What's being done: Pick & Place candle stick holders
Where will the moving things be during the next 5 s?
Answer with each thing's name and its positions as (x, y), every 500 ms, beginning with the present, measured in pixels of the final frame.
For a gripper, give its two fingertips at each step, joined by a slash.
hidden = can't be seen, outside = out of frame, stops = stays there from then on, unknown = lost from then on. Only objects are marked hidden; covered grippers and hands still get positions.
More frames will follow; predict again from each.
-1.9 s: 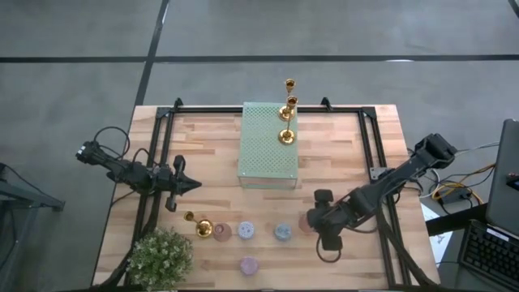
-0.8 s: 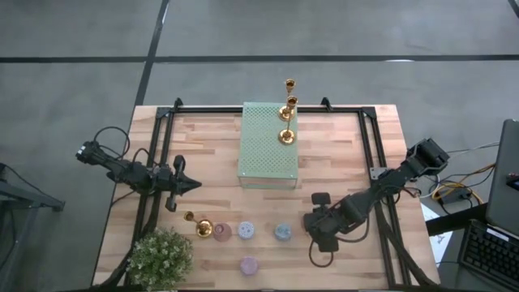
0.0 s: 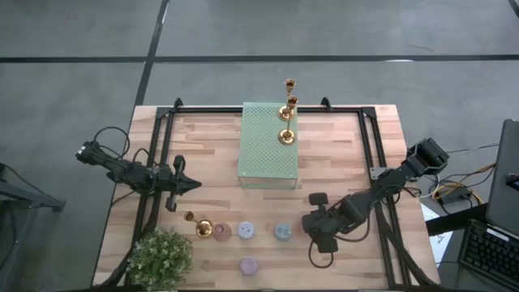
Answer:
pink glass candle holder: hidden (291, 221) (278, 221) (274, 221) (277, 220) stops
pink glass candle holder: hidden hidden hidden (333, 213) (333, 213) hidden hidden hidden hidden hidden (275, 221)
blue glass candle holder: (283, 232) (277, 234) (275, 238) stops
robot's right gripper: (310, 226)/(310, 224) (298, 220)/(297, 219) (285, 221)/(284, 220) (277, 223)/(276, 222) (281, 222)/(279, 216) (303, 218)/(302, 210) (330, 214)/(329, 207) (339, 214)/(340, 208) (334, 212)/(334, 211) (312, 211)/(312, 210) (296, 211)/(296, 209)

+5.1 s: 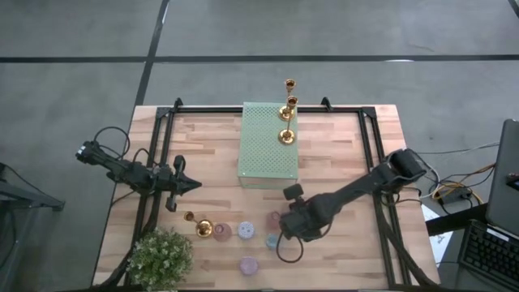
pink glass candle holder: (275, 221) (270, 223) (267, 225) (264, 228) stops
robot's right gripper: (294, 211)/(293, 210) (285, 211)/(284, 210) (282, 213)/(281, 211) (284, 217)/(283, 213) (298, 222)/(296, 213) (315, 213)/(315, 211) (324, 206)/(324, 206) (333, 202)/(333, 202) stops

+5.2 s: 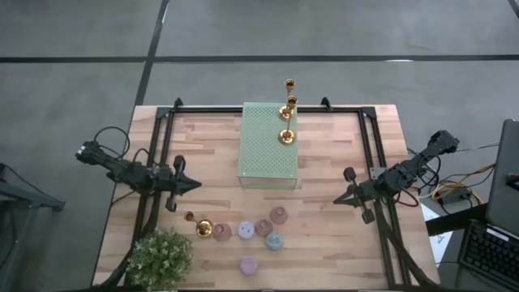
gold candlestick: (200, 225) (200, 225) (200, 225) (200, 225) (200, 225) (200, 224) (201, 222) (203, 217) (211, 205) (235, 186) (260, 168)
robot's left gripper: (202, 186)/(202, 186) (200, 174)/(200, 175) (192, 189)/(191, 190) (190, 199)/(181, 210) (197, 209)/(187, 220) (203, 212)/(194, 223) (208, 212)/(202, 221) (206, 211)/(204, 213) (209, 194)/(208, 196) (224, 165)/(224, 167) (268, 148)/(268, 150)

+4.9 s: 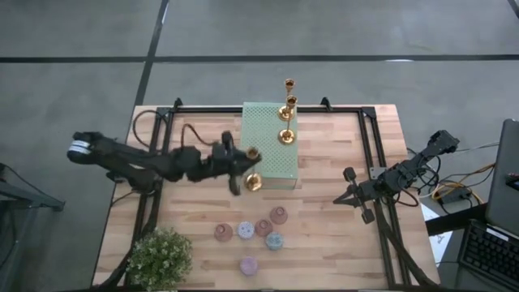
gold candlestick: (253, 171) (277, 159) (288, 151) (291, 149) (291, 149) (291, 149) (291, 150) (292, 150) (292, 150) (290, 147) (289, 145)
robot's left gripper: (261, 153)/(261, 155) (287, 145)/(288, 147) (297, 129)/(298, 131) (299, 131)/(300, 133) (299, 131)/(300, 134) (299, 132)/(300, 134) (298, 134)/(300, 138) (296, 133)/(299, 140) (294, 135)/(297, 140) (295, 137)/(295, 138) (292, 135)/(293, 137)

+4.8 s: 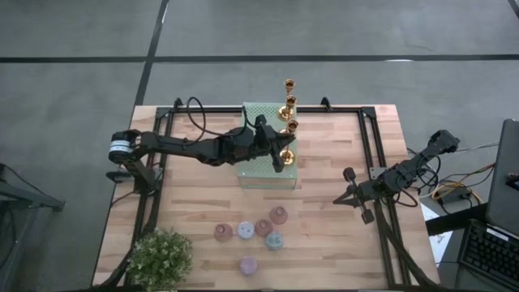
robot's left gripper: (293, 134)/(294, 136) (291, 134)/(293, 139) (284, 137)/(290, 149) (280, 142)/(286, 156) (272, 171)/(275, 186) (266, 206)/(265, 223) (258, 214)/(258, 230) (262, 220)/(260, 236) (266, 223)/(265, 236) (266, 222)/(265, 234) (265, 220)/(264, 231)

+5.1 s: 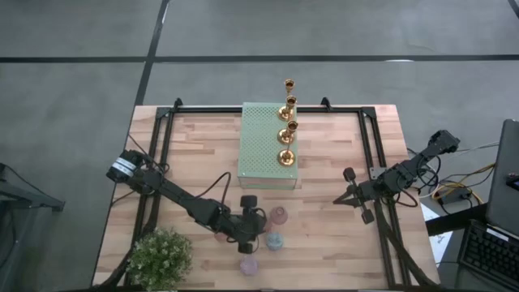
pink glass candle holder: (264, 228) (264, 228) (264, 228) (265, 229) (264, 223) (264, 207) hidden hidden hidden hidden hidden
robot's left gripper: (265, 220)/(264, 230) (262, 218)/(262, 221) (263, 219)/(263, 220) (263, 218)/(263, 218) (262, 215)/(262, 216) (260, 194)/(260, 195) (255, 146)/(255, 146) (256, 107)/(257, 107) (261, 104)/(261, 104) stops

